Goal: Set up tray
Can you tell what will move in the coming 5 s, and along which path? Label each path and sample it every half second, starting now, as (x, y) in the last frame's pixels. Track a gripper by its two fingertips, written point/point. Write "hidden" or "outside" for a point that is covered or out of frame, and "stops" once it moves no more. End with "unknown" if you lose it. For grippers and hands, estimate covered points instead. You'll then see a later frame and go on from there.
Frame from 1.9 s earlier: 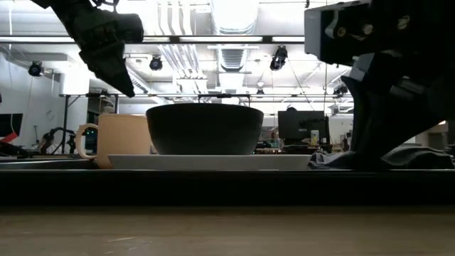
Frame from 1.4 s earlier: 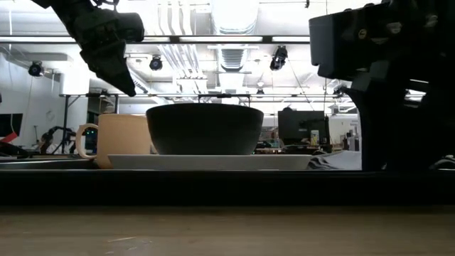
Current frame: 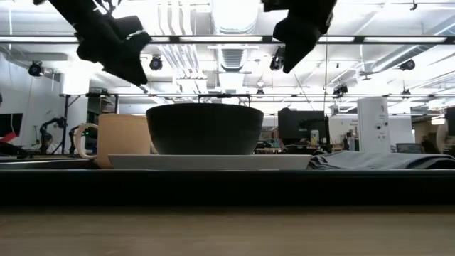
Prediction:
robot's left gripper: (140, 83)/(145, 83) (140, 102)/(146, 101) (152, 132)/(159, 133) (141, 149)/(149, 150) (144, 153)/(151, 154) (141, 159)/(149, 159) (140, 160)/(147, 161) (121, 148)/(129, 149) (116, 165)/(124, 165) (129, 157)/(137, 157) (135, 161)/(143, 161)
robot's right gripper: (286, 71)/(291, 65) (278, 84)/(284, 80) (267, 89)/(273, 84) (269, 94)/(274, 90) (269, 94)/(274, 90) (268, 93)/(272, 89) (268, 92)/(272, 89) (268, 92)/(272, 89) (262, 87)/(266, 84) (258, 86)/(263, 84) (257, 84)/(261, 83)

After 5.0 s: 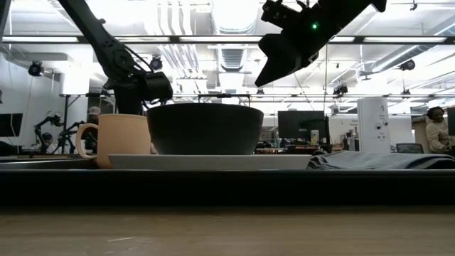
robot's left gripper: (135, 161)/(143, 161) (131, 166)/(139, 166) (130, 167)/(131, 167) (124, 164)/(125, 164) (125, 150)/(125, 150) (126, 148)/(126, 148) (132, 146)/(132, 146) (142, 143)/(142, 143) (148, 139)/(150, 138) (138, 144)/(145, 142) (136, 157)/(142, 156)
robot's right gripper: (257, 84)/(261, 83) (257, 85)/(262, 83) (258, 84)/(261, 83) (257, 85)/(261, 83) (258, 85)/(261, 83) (258, 85)/(261, 83) (257, 85)/(261, 83) (270, 116)/(273, 113) (265, 97)/(269, 94) (255, 44)/(260, 43) (244, 44)/(248, 44)

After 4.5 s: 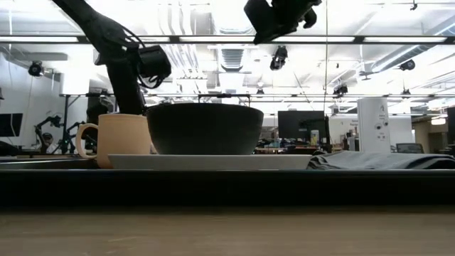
spoon with teal handle: hidden hidden hidden hidden (188, 92) (204, 74) (232, 44) (255, 19) (260, 16) (264, 11) (263, 9)
robot's left gripper: (138, 144)/(145, 142) (136, 157)/(142, 156) (133, 167)/(140, 167) (141, 161)/(143, 161) (170, 118)/(171, 118) (229, 47)/(230, 47) (245, 19)/(246, 18) (254, 11)/(255, 10) outside outside outside
robot's right gripper: (255, 44)/(260, 43) (244, 44)/(248, 44) (241, 40)/(245, 40) (241, 39)/(245, 39) (254, 42)/(258, 43) (279, 26)/(283, 30) (266, 16)/(272, 23) (259, 22)/(264, 27) (254, 18)/(261, 27) (254, 16)/(261, 26) (253, 10)/(257, 17)

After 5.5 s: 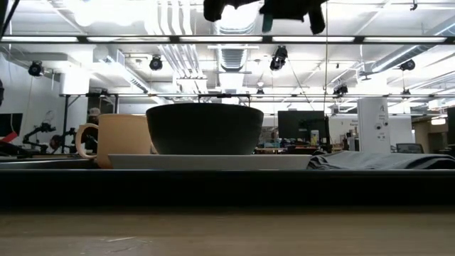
spoon with teal handle: (269, 11) hidden hidden (374, 96) (383, 118) (391, 134) (394, 136) (393, 140) (388, 152) (382, 164) (382, 164)
robot's right gripper: (260, 14)/(262, 15) outside (323, 22)/(324, 26) (360, 92)/(362, 96) (376, 121)/(379, 125) (388, 141)/(392, 145) (390, 154)/(394, 158) (372, 147)/(385, 163) (365, 105)/(390, 136) (411, 78)/outside (354, 100)/(372, 124)

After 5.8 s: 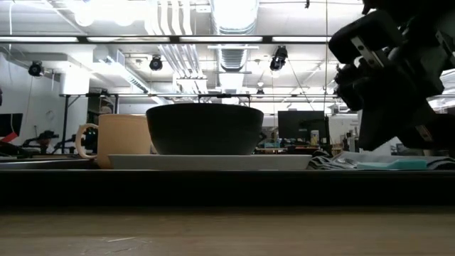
spoon with teal handle: (382, 164) (378, 165) stops
robot's left gripper: outside outside outside outside outside outside outside (161, 50)/(167, 49) (147, 114)/(154, 115) (152, 144)/(159, 145) (155, 154)/(162, 155)
robot's right gripper: (364, 151)/(364, 151) (371, 167)/(371, 167) (376, 171)/(376, 171) (349, 123)/(349, 123) (345, 138)/(345, 138) (371, 165)/(371, 165) (347, 122)/(348, 122) (292, 66)/(292, 67) (271, 42)/(274, 50) (269, 39)/(272, 46) (271, 33)/(274, 41)

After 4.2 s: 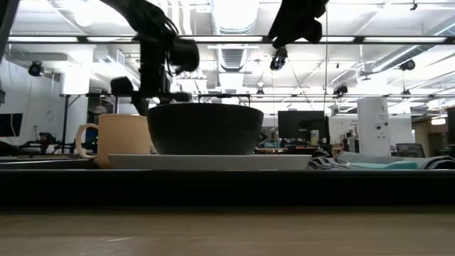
grey knife: hidden hidden hidden hidden hidden hidden hidden hidden (279, 30) (287, 26) (288, 23)
robot's left gripper: (147, 127)/(154, 128) (152, 150)/(159, 151) (155, 155)/(162, 155) (152, 160)/(159, 161) (153, 168)/(160, 168) (168, 164)/(168, 164) (212, 116)/(212, 116) (250, 44)/(250, 43) (278, 22)/(278, 22) (286, 13)/(286, 13) (285, 8)/(285, 8)
robot's right gripper: (269, 39)/(273, 47) (270, 37)/(273, 45) (272, 32)/(274, 40) (272, 32)/(273, 40) (270, 31)/(272, 38) (261, 21)/(263, 27) (272, 21)/(277, 29) (274, 32)/(285, 42) (278, 19)/(286, 28) (284, 10)/(290, 18) (283, 9)/(289, 16)

